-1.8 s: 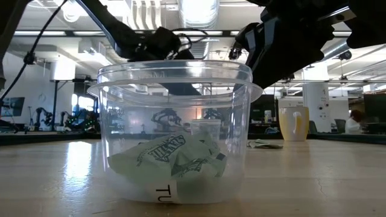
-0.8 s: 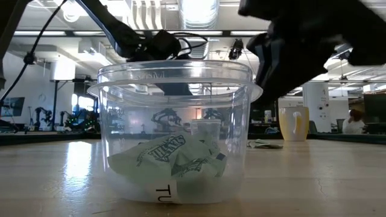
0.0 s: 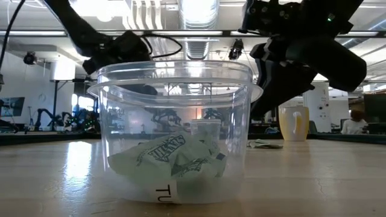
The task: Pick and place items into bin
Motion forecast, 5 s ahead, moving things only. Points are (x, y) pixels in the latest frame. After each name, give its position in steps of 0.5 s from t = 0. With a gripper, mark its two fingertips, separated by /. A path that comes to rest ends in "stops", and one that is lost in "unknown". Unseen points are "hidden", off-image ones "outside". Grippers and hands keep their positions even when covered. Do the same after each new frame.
robot's left gripper: (159, 111)/(154, 109) (159, 116)/(154, 114) (164, 130)/(158, 131) (166, 138)/(160, 138) (165, 141)/(161, 141) (163, 140)/(163, 140) (177, 108)/(177, 108) (193, 96)/(193, 96) (199, 109)/(199, 109) (195, 106)/(196, 106) (171, 98)/(167, 96)
robot's right gripper: (252, 114)/(250, 112) (250, 114)/(248, 112) (249, 114)/(247, 112) (249, 114)/(247, 112) (250, 115)/(248, 112) (250, 115)/(248, 112) (249, 114)/(248, 112) (248, 114)/(246, 111) (248, 114)/(246, 111) (255, 119)/(253, 117) (261, 139)/(261, 136)

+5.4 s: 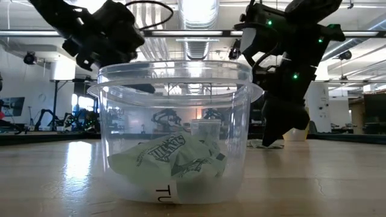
robot's right gripper: (264, 145)/(265, 138) (268, 150)/(269, 143) (270, 149)/(270, 149) (270, 137)/(270, 137) (267, 116)/(267, 116) (270, 131)/(271, 127) (266, 141)/(268, 137) (269, 148)/(271, 145) (270, 146)/(270, 145) (270, 146)/(270, 146) (263, 135)/(263, 135)

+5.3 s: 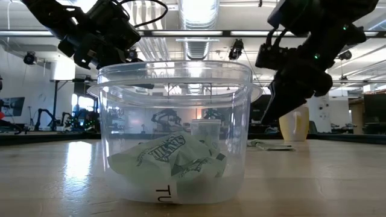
flat green sweetener packet: (275, 146) (275, 146) (275, 145) (278, 143) (273, 135) (260, 100) (242, 39) (213, 37) (193, 77) (188, 125) (188, 135)
robot's left gripper: (150, 84)/(142, 82) (150, 89)/(142, 86) (154, 95)/(146, 93) stops
robot's right gripper: (263, 125)/(263, 125) (263, 133)/(260, 132) (265, 150)/(262, 146) (267, 151)/(265, 148) (266, 148)/(266, 148) (242, 111)/(242, 111) (224, 32)/(224, 32) (182, 22)/(182, 22) (174, 66)/(171, 67) (192, 38)/(177, 45) (226, 109)/(222, 105)

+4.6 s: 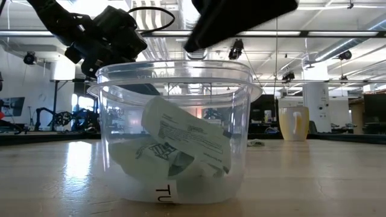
crumpled green sweetener packet: hidden hidden hidden hidden hidden hidden hidden hidden (211, 94) (206, 57) (202, 19)
robot's right gripper: (201, 51)/(191, 54) (218, 115)/(214, 111) (213, 135)/(208, 131) (211, 137)/(206, 133) (207, 135)/(202, 132) (205, 156)/(199, 150) (207, 153)/(203, 150) (209, 125)/(207, 125) (207, 85)/(204, 85) outside outside

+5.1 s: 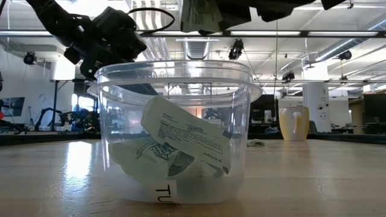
crumpled green sweetener packet: (201, 12) (195, 21) (189, 31) (193, 57) (200, 88) (207, 118) stops
robot's left gripper: (155, 94)/(147, 93) (155, 95)/(147, 93) (155, 95)/(147, 93) (155, 95)/(147, 93) (155, 95)/(147, 93) (160, 111)/(152, 110) (164, 123)/(154, 123) (167, 121)/(156, 122) (172, 136)/(161, 138) (172, 146)/(162, 148) (167, 145)/(166, 145)
robot's right gripper: outside (181, 21)/(173, 25) (179, 20)/(171, 25) (183, 20)/(169, 28) outside/(167, 6) (226, 65)/(217, 64) (251, 86)/(247, 83) (278, 96)/(276, 92) stops

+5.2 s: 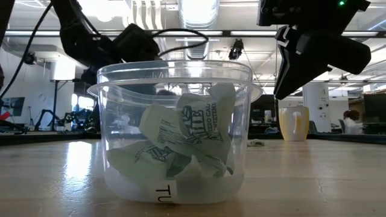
robot's left gripper: (171, 134)/(171, 134) (187, 109)/(187, 109) (196, 90)/(196, 90) (198, 89)/(198, 89) (203, 101)/(203, 101) (204, 107)/(204, 107) (204, 108)/(204, 107) (183, 98)/(182, 97) (146, 107)/(140, 106) (136, 105)/(124, 104) (144, 131)/(131, 133)

